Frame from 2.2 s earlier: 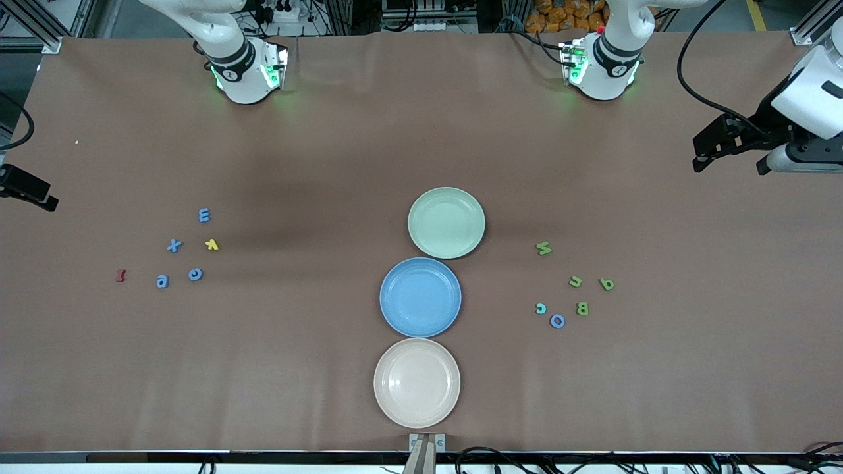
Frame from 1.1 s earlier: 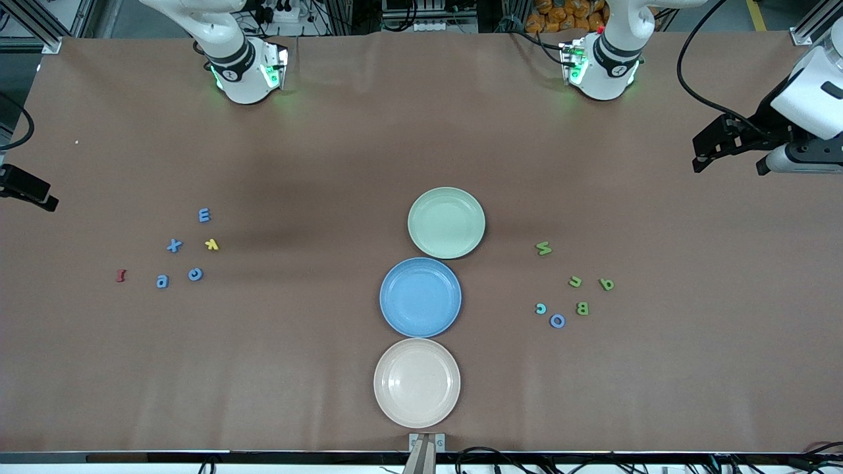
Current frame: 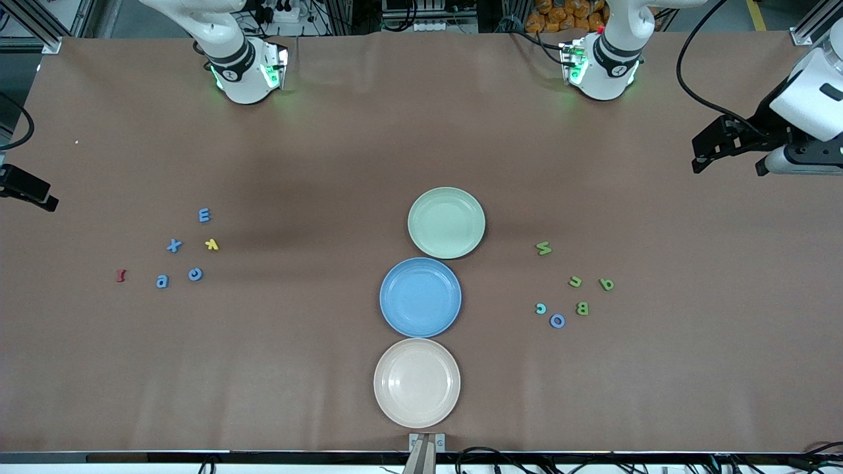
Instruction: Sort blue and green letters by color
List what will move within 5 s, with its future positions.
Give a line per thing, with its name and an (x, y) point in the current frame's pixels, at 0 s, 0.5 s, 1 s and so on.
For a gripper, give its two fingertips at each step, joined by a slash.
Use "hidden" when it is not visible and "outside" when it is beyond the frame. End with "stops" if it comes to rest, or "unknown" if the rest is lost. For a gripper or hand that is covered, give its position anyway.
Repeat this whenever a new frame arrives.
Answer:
robot's left gripper: (696, 170)/(754, 171) (723, 175)/(776, 175) (706, 183)/(760, 184) (674, 180)/(731, 181) (670, 173)/(728, 175) (675, 167)/(734, 170) (674, 168)/(733, 171) (649, 200)/(701, 202) (624, 231)/(670, 233) (620, 249)/(663, 248) (617, 263)/(656, 256)
robot's right gripper: outside/(54, 206) outside/(54, 206) outside/(54, 206) outside/(54, 206) outside/(54, 206) outside/(54, 206) outside/(54, 206) outside/(54, 206) outside/(46, 208) outside/(34, 210) (13, 216)/(61, 223)

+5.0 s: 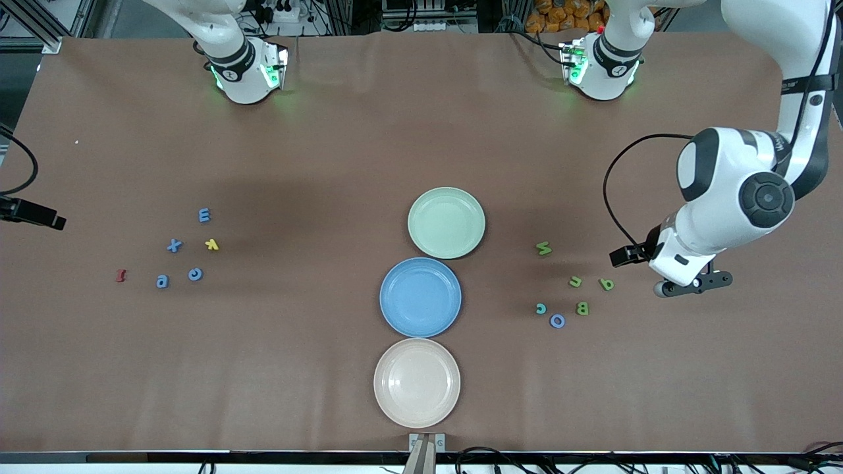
robot's left gripper: (617, 264)/(655, 256) (608, 272)/(644, 262) (601, 282)/(633, 268) (597, 289)/(626, 274) (598, 293)/(626, 275) (597, 293)/(624, 275) (596, 292)/(622, 275) (602, 290)/(613, 283) (603, 289)/(611, 284) (575, 276)/(584, 271) (528, 258)/(538, 254)
robot's right gripper: (15, 216)/(62, 224) (50, 240)/(92, 245) (81, 258)/(119, 263) (128, 261)/(164, 262) (156, 237)/(191, 232) (171, 223)/(203, 215) (179, 213)/(210, 206) (185, 215)/(214, 209) (190, 215)/(212, 211) (193, 216)/(214, 211) (198, 216)/(209, 214)

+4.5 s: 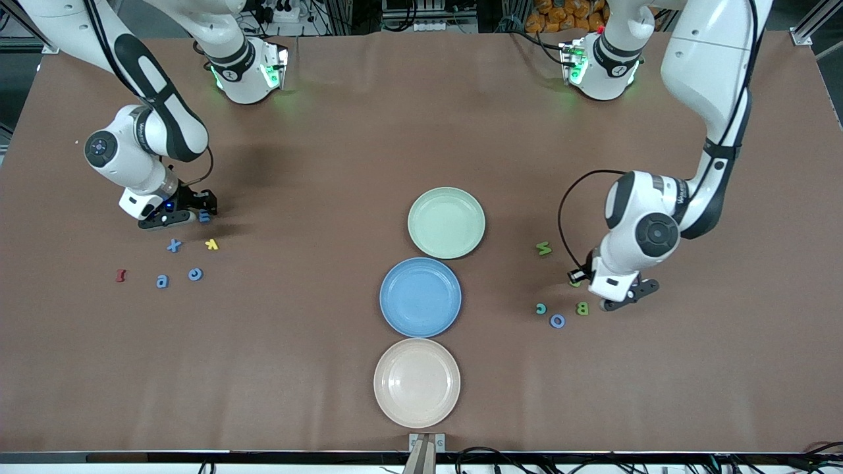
blue letter E: (204, 215) (203, 219) (202, 224) (200, 229) (218, 238) (281, 272) (348, 290) (377, 292) (393, 292) stops
robot's left gripper: (578, 277)/(587, 273) (534, 261)/(543, 257) (492, 239)/(502, 235) (458, 216)/(468, 212) (438, 208)/(459, 199) (463, 238)/(494, 222) (516, 268)/(547, 252) (563, 287)/(598, 277) (574, 295)/(609, 291) (578, 302)/(613, 300) (572, 305)/(607, 304)
robot's right gripper: (193, 216)/(214, 211) (198, 216)/(209, 214) (199, 216)/(208, 214) (195, 226)/(205, 225) (214, 236)/(224, 235) (274, 270)/(285, 272) (346, 290)/(357, 292) (394, 292)/(404, 292) (391, 287)/(420, 287) (307, 294)/(344, 294) (196, 284)/(234, 285)

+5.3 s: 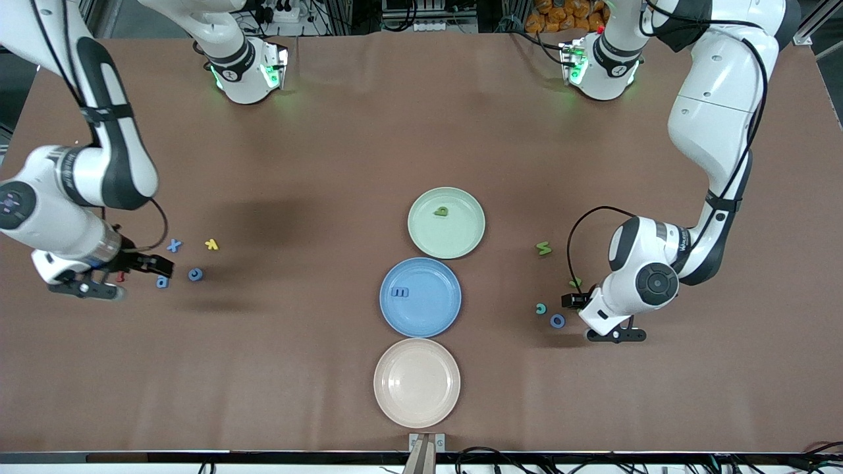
blue letter X: (174, 245) (174, 245) (174, 245) hidden hidden hidden hidden hidden (258, 294) (313, 303) (375, 295)
robot's left gripper: (570, 305)/(604, 304) (578, 307)/(590, 306) (579, 308)/(589, 307) (577, 307)/(586, 306) (579, 300)/(589, 300) (579, 300)/(589, 300) (579, 300)/(589, 300) (579, 298)/(589, 297) (572, 286)/(581, 285) (577, 274)/(587, 273) (567, 261)/(576, 259)
robot's right gripper: (131, 269)/(169, 274) (127, 238)/(158, 253) (144, 233)/(170, 249) (158, 237)/(183, 252) (168, 244)/(178, 250) (167, 244)/(175, 249) (160, 250)/(168, 255) (183, 270)/(191, 274) (239, 289)/(247, 295) (309, 302)/(317, 309) (368, 294)/(376, 301)

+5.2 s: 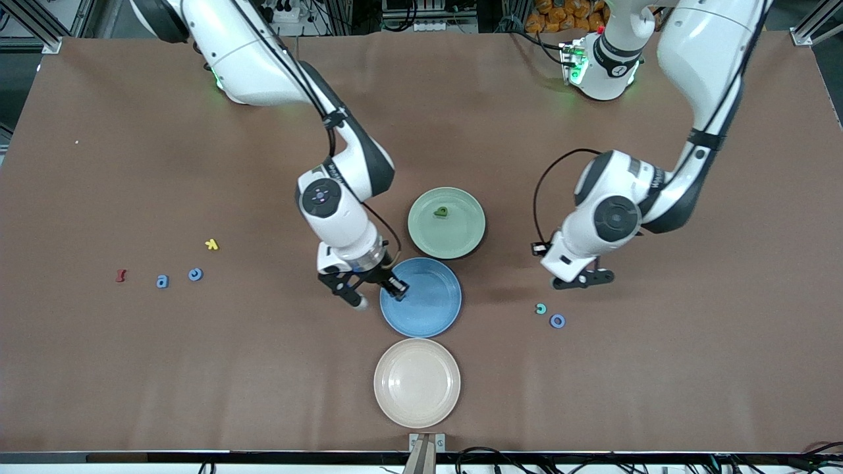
robot's left gripper: (545, 253)/(555, 251) (499, 232)/(508, 230) (467, 222)/(476, 220) (450, 223)/(475, 218) (489, 259)/(523, 248) (543, 279)/(578, 269) (568, 286)/(603, 278) (560, 285)/(595, 279) (561, 282)/(596, 287) (557, 278)/(590, 291) (556, 276)/(589, 290)
robot's right gripper: (393, 291)/(401, 297) (395, 284)/(415, 295) (346, 291)/(378, 304) (268, 307)/(302, 315) (188, 304)/(223, 306) (133, 290)/(169, 288) (119, 278)/(154, 278) (130, 276)/(164, 276) (140, 280)/(172, 281) (151, 283)/(166, 283) (157, 286)/(166, 286)

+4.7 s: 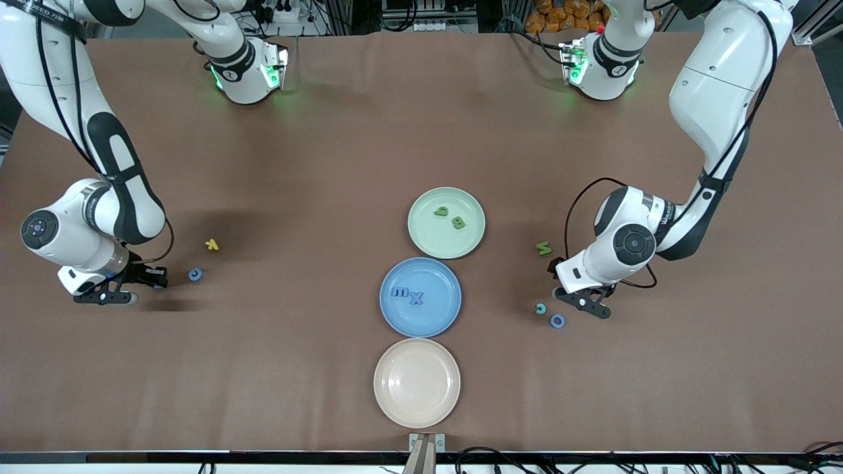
blue letter g: (158, 282) hidden hidden hidden hidden hidden (433, 292) stops
robot's left gripper: (556, 277)/(589, 291) (560, 277)/(592, 292) (562, 277)/(595, 292) (571, 284)/(587, 291) (570, 285)/(579, 288) (557, 287)/(567, 289) (555, 282)/(565, 284) (527, 270)/(537, 271) (482, 248)/(493, 248) (453, 227)/(464, 226) (456, 231)/(491, 226)
robot's right gripper: (154, 283)/(164, 283) (166, 290)/(176, 292) (224, 304)/(232, 308) (278, 315)/(285, 322) (333, 316)/(340, 321) (381, 302)/(389, 306) (408, 286)/(420, 292) (374, 295)/(403, 307) (301, 310)/(331, 322) (228, 303)/(261, 313) (175, 289)/(209, 298)

